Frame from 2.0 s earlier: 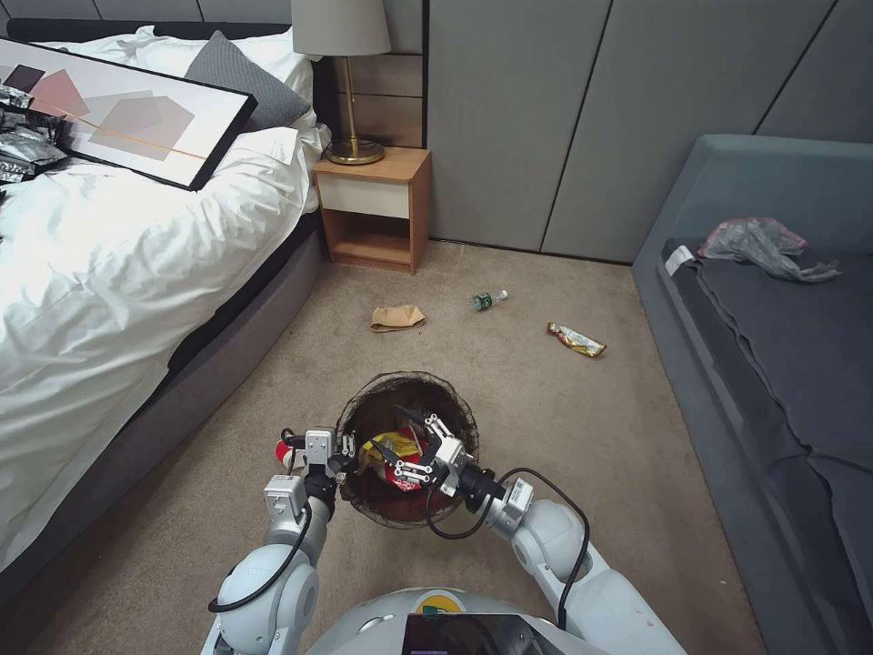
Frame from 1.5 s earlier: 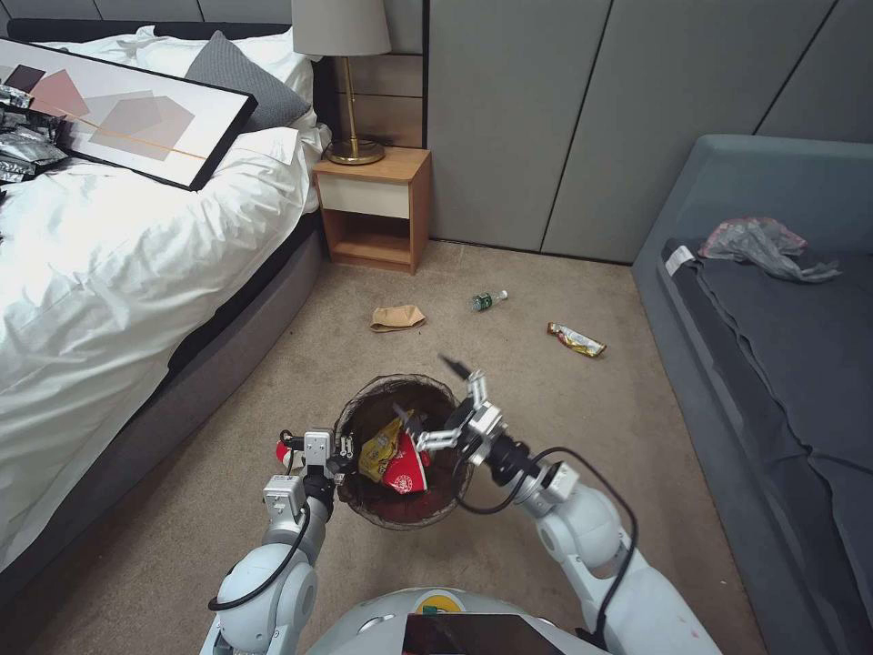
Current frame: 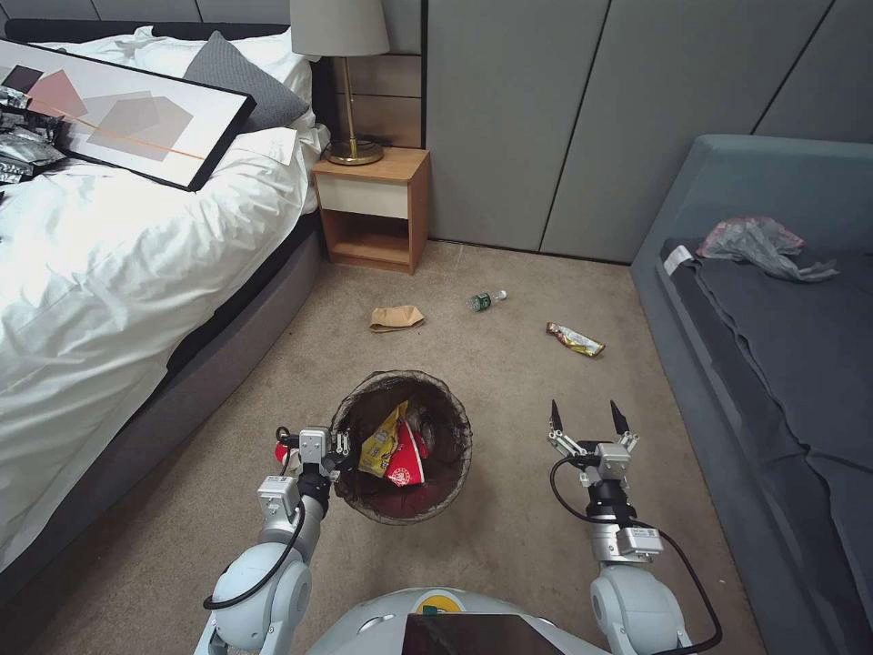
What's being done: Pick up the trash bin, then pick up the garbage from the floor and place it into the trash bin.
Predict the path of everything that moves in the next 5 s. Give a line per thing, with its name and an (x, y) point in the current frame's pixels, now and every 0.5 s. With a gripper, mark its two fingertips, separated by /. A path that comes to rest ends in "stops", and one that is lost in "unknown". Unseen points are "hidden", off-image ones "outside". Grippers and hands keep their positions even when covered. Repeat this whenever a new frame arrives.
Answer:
yellow and silver snack wrapper: (576, 340) (557, 334) (552, 333) (561, 357) (572, 386) (591, 436) (598, 456) (603, 468) stops
plastic bottle with green label: (488, 299) (469, 298) (465, 298) (468, 316) (471, 340) (475, 378) (477, 394) (478, 403) stops
brown paper bag: (397, 318) (380, 320) (377, 321) (373, 343) (368, 370) hidden hidden hidden hidden hidden hidden
robot's right gripper: (610, 402)/(554, 401) (616, 398)/(558, 396) (613, 396)/(554, 396) (608, 395)/(550, 395) (607, 396)/(550, 396) (606, 397)/(549, 397) (615, 388)/(557, 390) (633, 394)/(581, 409) (613, 448)/(577, 475) (618, 456)/(587, 482) (608, 450)/(579, 469)

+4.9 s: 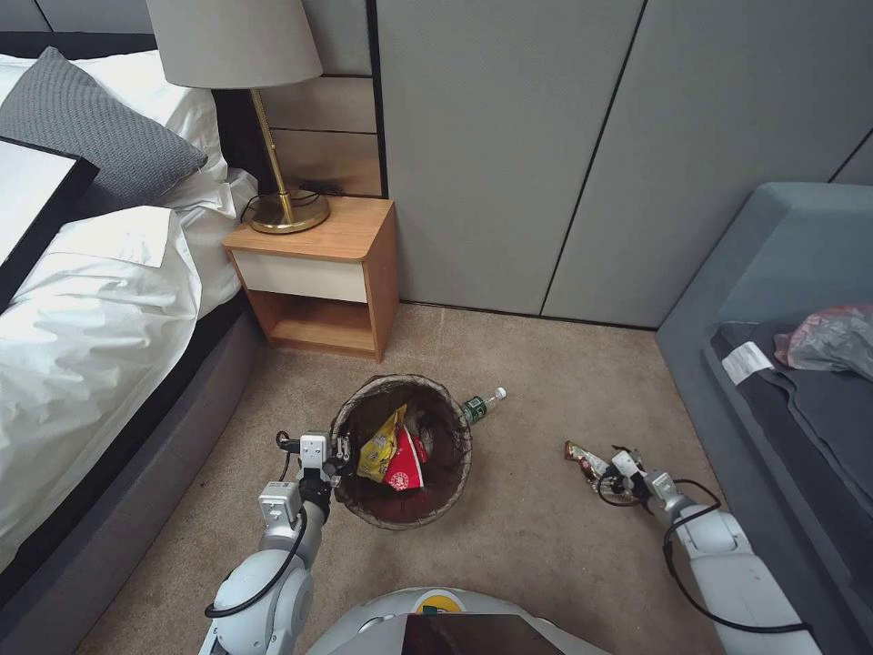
yellow and silver snack wrapper: (604, 472) (599, 472) (593, 472) (580, 425) (517, 361) (469, 373) (427, 404) (409, 430) (411, 439) (411, 438) (405, 435)
robot's right gripper: (613, 448)/(582, 469) (589, 460)/(574, 470) (585, 466)/(585, 466) (577, 420)/(577, 420) (505, 333)/(505, 333) (421, 357)/(421, 357) (400, 380)/(400, 380) (400, 393)/(379, 417) (425, 371)/(382, 417) (534, 322)/(475, 351) (579, 381)/(518, 389)

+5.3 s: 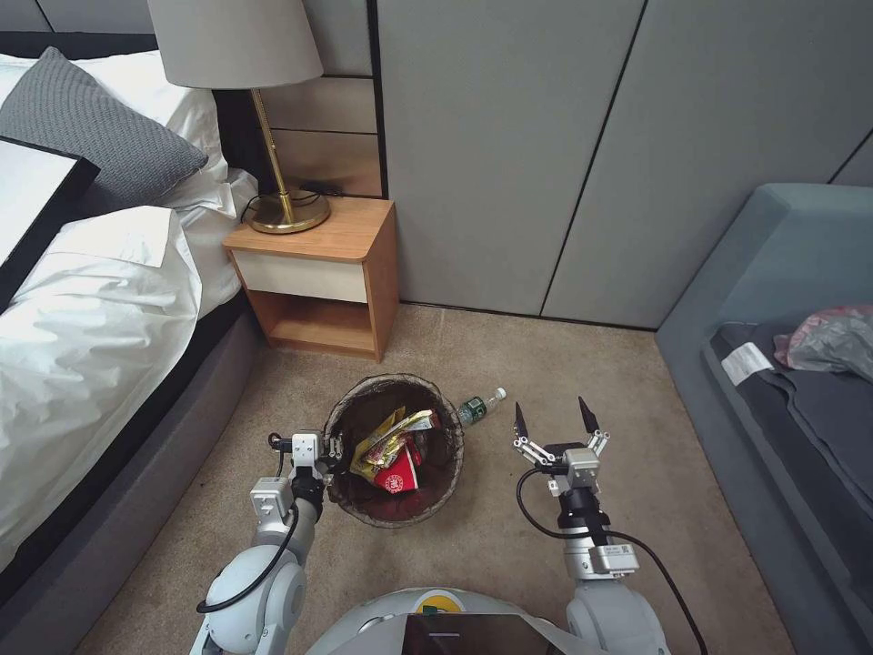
robot's right gripper: (578, 398)/(518, 404) (577, 391)/(518, 396) (524, 338)/(491, 371) (501, 351)/(497, 391) (475, 371)/(479, 410) (475, 383)/(480, 422) (477, 383)/(481, 421) (490, 376)/(488, 413) (480, 363)/(475, 400) (470, 380)/(467, 417) (483, 380)/(477, 416)

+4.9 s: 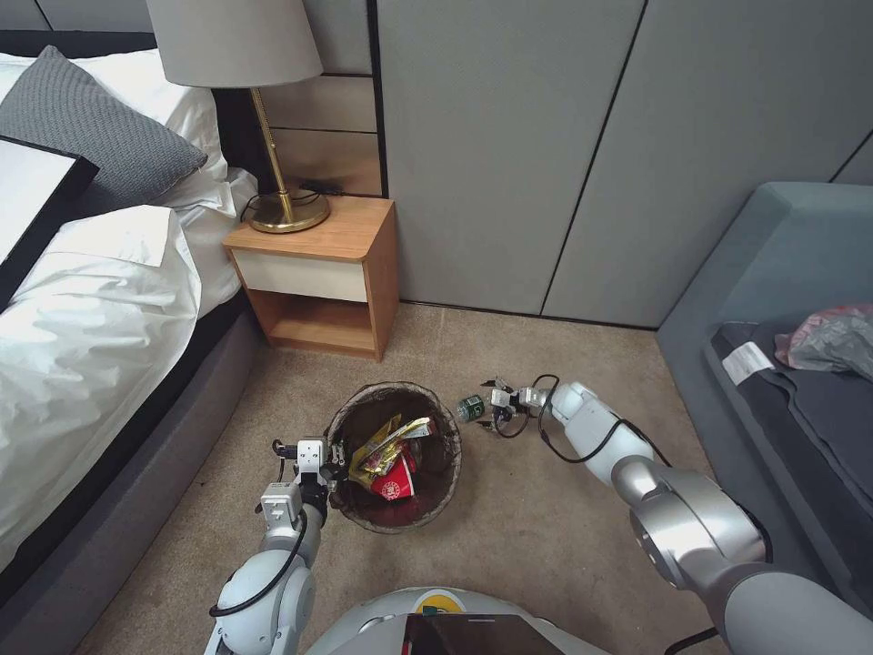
plastic bottle with green label: (477, 405) (477, 405) (479, 407) (479, 413) (480, 415) (470, 384) (449, 325) (400, 392) (386, 454) (389, 463) (389, 471)
robot's right gripper: (481, 382)/(476, 418) (481, 374)/(473, 408) (473, 382)/(464, 416) (474, 399)/(462, 427) (476, 409)/(470, 420) (468, 382)/(462, 390) (443, 313)/(433, 321) (387, 395)/(378, 411) (377, 453)/(369, 470) (386, 452)/(375, 474) (396, 438)/(371, 486)

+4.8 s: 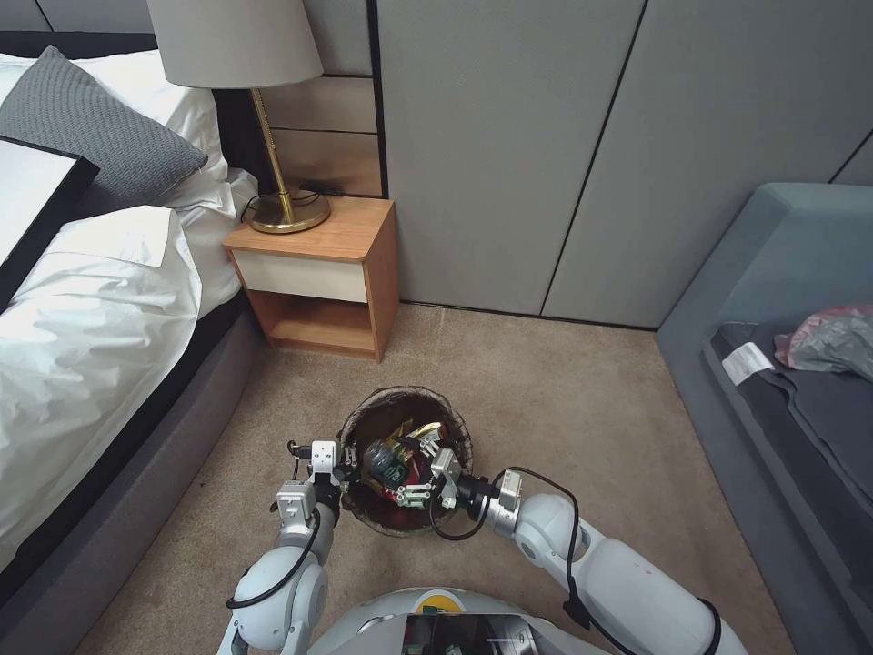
brown paper bag: hidden hidden hidden hidden hidden hidden hidden (475, 445) (492, 450) (514, 457) (514, 457)
robot's right gripper: (392, 442)/(372, 481) (395, 432)/(369, 484) (446, 326)/(403, 376) (584, 364)/(526, 371) (575, 406)/(521, 407) (571, 394)/(518, 396) (571, 391)/(517, 394) (571, 385)/(517, 388) (569, 383)/(516, 386) (556, 386)/(511, 405) (541, 412)/(510, 440)

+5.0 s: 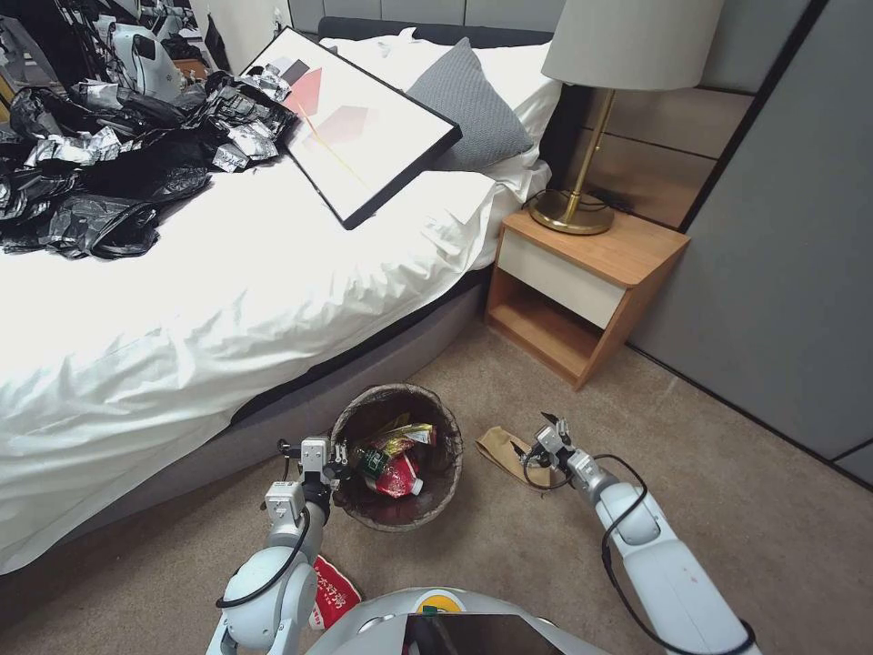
brown paper bag: (514, 457) (513, 458) (511, 458) (511, 456) (511, 445) (511, 432) (480, 428) (440, 426) (400, 424) (397, 440) (402, 454)
robot's right gripper: (541, 412)/(510, 440) (532, 414)/(506, 441) (519, 428)/(495, 452) (511, 437)/(500, 447) (508, 440)/(508, 440) (510, 434)/(510, 434) (511, 419)/(511, 420) (468, 344)/(468, 344) (402, 400)/(402, 400) (402, 411)/(394, 423) (416, 401)/(392, 436)

